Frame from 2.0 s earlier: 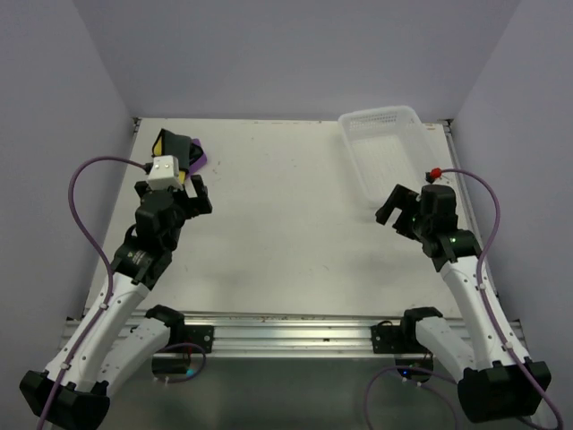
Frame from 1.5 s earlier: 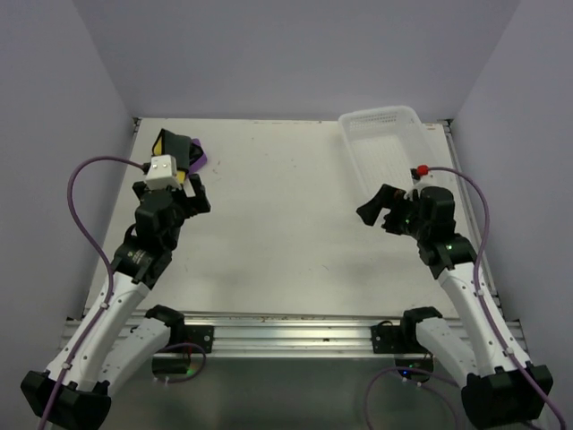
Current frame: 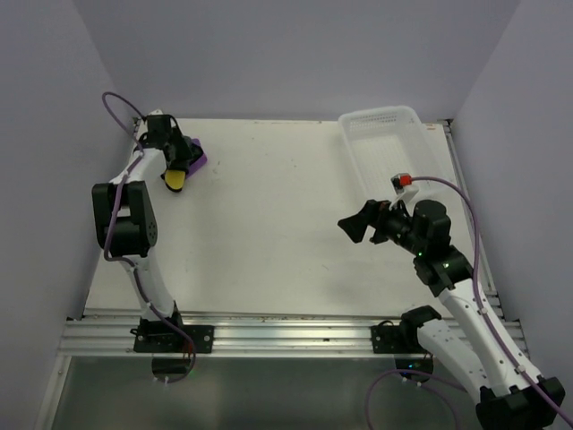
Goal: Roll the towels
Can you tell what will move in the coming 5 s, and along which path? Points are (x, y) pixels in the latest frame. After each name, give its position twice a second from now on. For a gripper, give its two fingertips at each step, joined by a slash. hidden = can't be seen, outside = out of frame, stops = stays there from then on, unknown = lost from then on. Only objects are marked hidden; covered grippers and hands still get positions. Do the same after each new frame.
yellow and grey towel: (174, 159) (175, 162) (176, 162) (160, 147) (190, 170) (232, 204) (274, 239) (283, 245) (281, 243) stops
robot's left gripper: (170, 164)/(187, 156) (174, 172)/(186, 167) (177, 169)/(177, 169) (154, 134)/(154, 134) (212, 156)/(212, 156) (232, 238)/(256, 234) (236, 247)/(256, 244) (245, 237)/(256, 236) (251, 234)/(251, 234) (251, 223)/(251, 223) (249, 216)/(249, 216)
robot's right gripper: (340, 222)/(362, 217) (343, 220)/(363, 217) (344, 220)/(364, 217) (347, 220)/(367, 217) (352, 228)/(373, 226) (351, 234)/(372, 234) (340, 233)/(356, 233) (336, 232)/(352, 231) (337, 237)/(350, 237) (342, 246)/(356, 247) (336, 247)/(347, 250)

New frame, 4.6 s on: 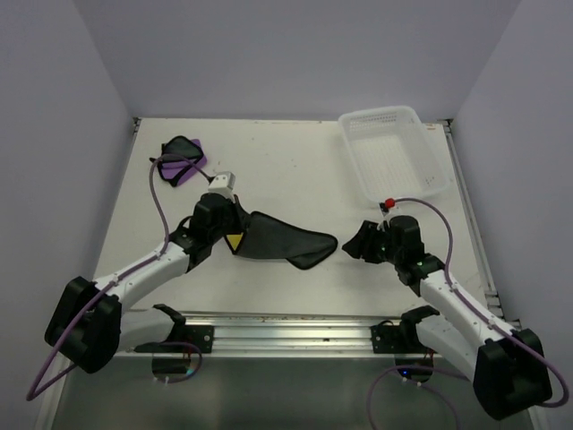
yellow and grey towel: (278, 240) (278, 240) (278, 240) (280, 235) (282, 226) (284, 217) (290, 230) (291, 241) (291, 248) (289, 240) (286, 235)
robot's left gripper: (250, 216)/(250, 216) (248, 217)/(248, 217) (248, 218)/(248, 218) (250, 216)/(250, 216) (246, 209)/(246, 209) (237, 193)/(237, 193) (232, 200)/(232, 200) (234, 218)/(234, 218) (241, 218)/(241, 218) (245, 202)/(245, 202) (238, 193)/(240, 193)
robot's right gripper: (343, 247)/(354, 249) (333, 242)/(344, 245) (329, 236)/(337, 238) (329, 238)/(333, 240) (336, 226)/(336, 226) (339, 210)/(339, 210) (351, 211)/(351, 211) (347, 220)/(347, 220) (344, 223)/(344, 223) (338, 207)/(338, 207) (334, 200)/(334, 200)

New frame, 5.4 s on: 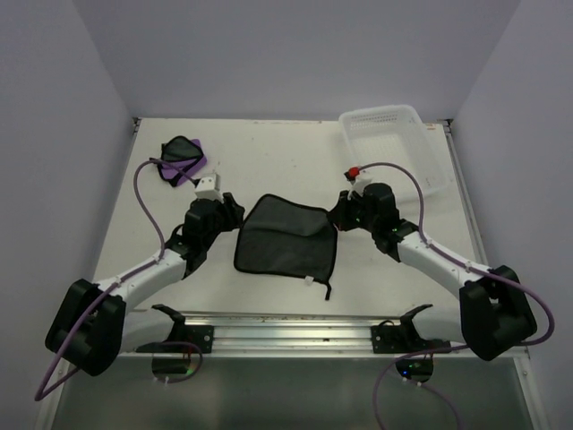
yellow and grey towel: (287, 239) (287, 240) (287, 240) (287, 240) (287, 240) (287, 240) (287, 242) (286, 246) (286, 248) (286, 253) (286, 255)
robot's left gripper: (229, 209)/(243, 208) (238, 191)/(254, 189) (262, 180)/(269, 180) (265, 194)/(271, 195) (263, 195)/(270, 197) (267, 195)/(269, 196) (268, 197)/(268, 197) (255, 201)/(255, 201) (246, 208)/(246, 208) (243, 225)/(243, 225) (240, 229)/(240, 229)
robot's right gripper: (328, 214)/(328, 214) (327, 220)/(327, 220) (328, 223)/(328, 223) (327, 225)/(327, 225) (327, 225)/(327, 225) (327, 227)/(327, 227) (327, 227)/(327, 227) (330, 222)/(330, 222) (335, 226)/(335, 226) (336, 229)/(336, 229) (334, 232)/(334, 232)

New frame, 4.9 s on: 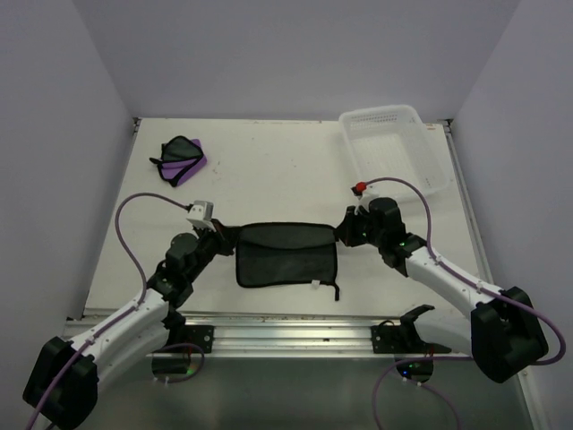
robot's left gripper: (240, 227)/(240, 227) (239, 235)/(239, 235) (237, 245)/(237, 245) (236, 248)/(236, 248) (235, 251)/(235, 251) (236, 253)/(236, 253) (237, 256)/(237, 256) (230, 259)/(243, 258) (236, 237)/(246, 236) (262, 233)/(262, 233) (262, 237)/(262, 237)
robot's right gripper: (335, 231)/(335, 231) (335, 237)/(335, 237) (336, 244)/(336, 244) (336, 247)/(336, 247) (336, 252)/(336, 252) (337, 256)/(337, 256) (336, 260)/(337, 260) (331, 264)/(338, 263) (325, 263)/(332, 260) (328, 243)/(330, 243) (328, 246)/(328, 246)

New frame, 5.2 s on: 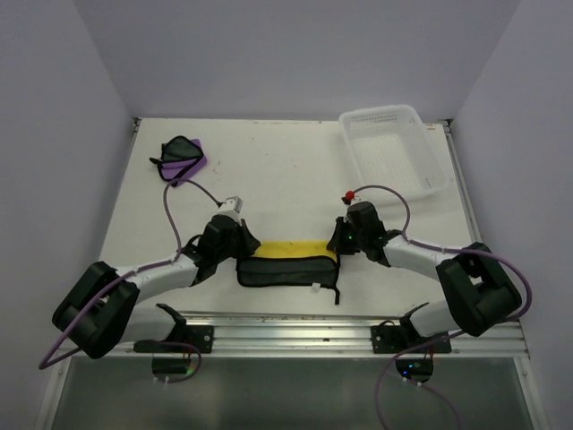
yellow and grey towel: (288, 263) (288, 258) (287, 250) stops
robot's left gripper: (259, 243)/(259, 243) (255, 247)/(255, 247) (257, 228)/(257, 228) (251, 226)/(251, 226) (251, 224)/(251, 224) (251, 224)/(251, 224) (251, 224)/(251, 224) (251, 208)/(251, 208) (249, 227)/(249, 227) (249, 234)/(249, 234) (249, 234)/(249, 234)
robot's right gripper: (328, 246)/(328, 246) (326, 243)/(326, 243) (317, 231)/(323, 232) (322, 229)/(323, 229) (323, 242)/(323, 242) (321, 258)/(322, 258) (319, 266)/(319, 266) (322, 254)/(325, 253) (331, 248)/(339, 248) (332, 254)/(342, 254) (327, 249)/(335, 250)

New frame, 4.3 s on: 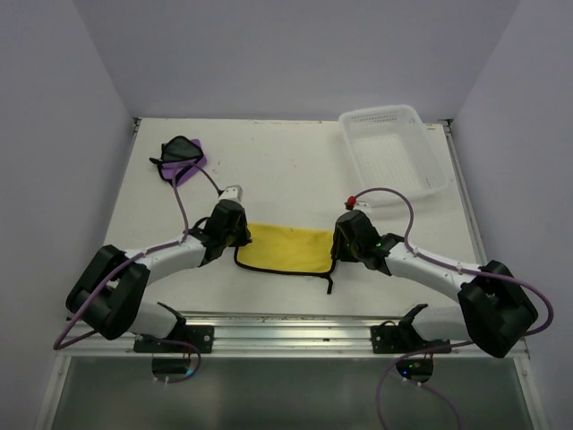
yellow and grey towel: (285, 250) (285, 250) (285, 250) (290, 251) (301, 251) (308, 249) (300, 246) (294, 246) (287, 248) (279, 251) (277, 252)
robot's left gripper: (249, 234)/(249, 234) (249, 234)/(249, 234) (247, 238)/(247, 238) (250, 232)/(250, 232) (249, 231)/(249, 231) (252, 239)/(252, 239) (259, 237)/(259, 237) (259, 240)/(259, 240) (258, 241)/(258, 241) stops
robot's right gripper: (332, 251)/(342, 252) (328, 250)/(337, 251) (331, 250)/(333, 250) (337, 251)/(337, 251) (352, 250)/(352, 250) (350, 240)/(350, 240) (334, 230)/(334, 230) (317, 229)/(317, 229) (294, 229)/(294, 229) (280, 232)/(280, 232) (266, 234)/(266, 234)

